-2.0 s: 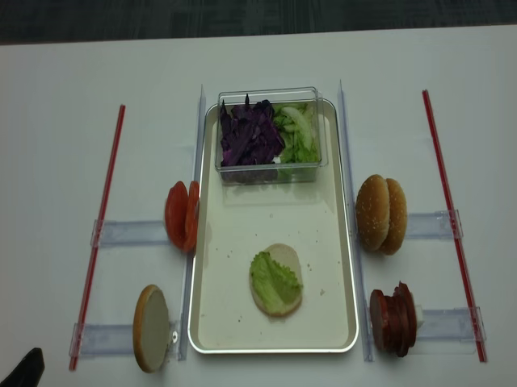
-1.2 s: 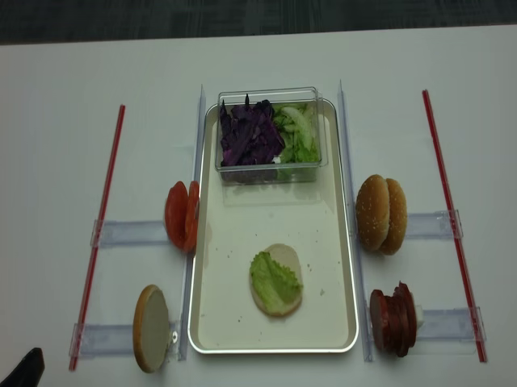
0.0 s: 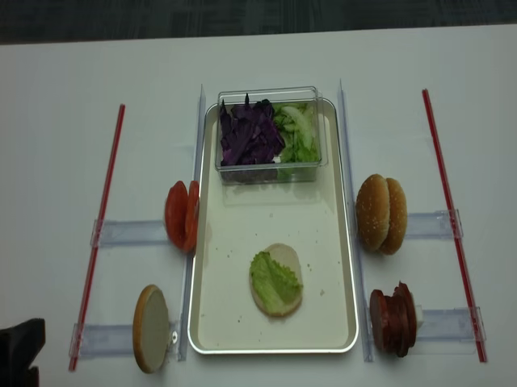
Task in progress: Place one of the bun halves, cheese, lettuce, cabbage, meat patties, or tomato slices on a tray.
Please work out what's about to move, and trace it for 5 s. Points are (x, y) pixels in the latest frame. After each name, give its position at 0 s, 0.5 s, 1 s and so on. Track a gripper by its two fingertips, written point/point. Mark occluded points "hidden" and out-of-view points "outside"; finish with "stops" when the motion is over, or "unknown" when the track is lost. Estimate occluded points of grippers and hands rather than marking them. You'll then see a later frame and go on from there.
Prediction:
black robot gripper: (37, 320)/(43, 322) (44, 275)/(51, 276) (44, 244)/(64, 240) (55, 182)/(92, 185) (70, 168)/(109, 171) (118, 168)/(157, 171) (159, 184)/(196, 190) (177, 210)/(212, 218) (182, 219)/(212, 227) (184, 215)/(202, 220) (191, 216)/(197, 218)

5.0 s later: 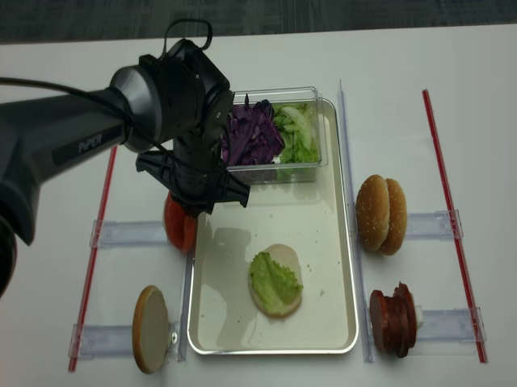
tomato slice: (191, 217) (188, 215) (190, 210) (191, 200) (194, 207) (217, 230) (241, 253) (267, 261) (282, 271) (285, 276) (283, 272)
black robot gripper: (191, 216)/(197, 218) (188, 215)/(194, 216) (190, 207)/(195, 209) (190, 192)/(196, 193) (192, 198)/(198, 199) (214, 222)/(220, 221) (237, 246)/(242, 243) (261, 255)/(266, 252) (275, 265)/(280, 262) (278, 270)/(283, 267) (276, 265)/(281, 262)

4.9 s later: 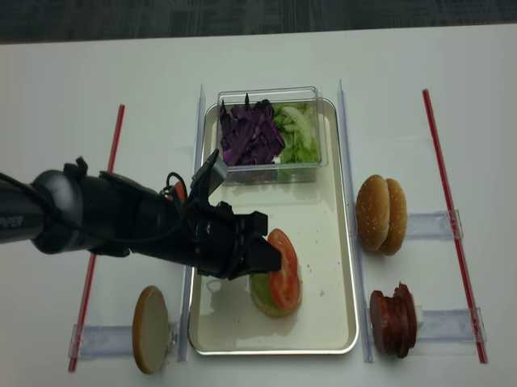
tomato slice: (283, 270) (283, 281) (284, 279) (279, 279) stops
black robot gripper: (276, 264)/(281, 260) (276, 274)/(281, 272) (276, 272)/(281, 270) (264, 271)/(284, 256) (259, 270)/(286, 250) (256, 273)/(284, 255) (250, 276)/(279, 260) (235, 270)/(267, 260) (212, 248)/(248, 247) (187, 215)/(224, 222) (158, 197)/(196, 207)

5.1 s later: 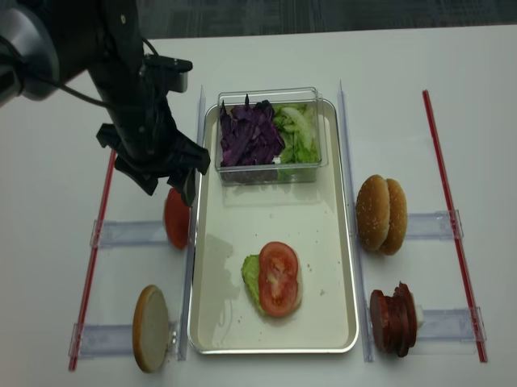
black robot gripper: (151, 193)/(189, 205) (129, 187)/(168, 198) (93, 182)/(134, 186) (62, 176)/(107, 179) (36, 213)/(84, 215) (23, 258)/(65, 255) (13, 297)/(58, 301) (8, 323)/(55, 329) (36, 335)/(43, 336) (33, 342)/(39, 343) (33, 344)/(38, 345)

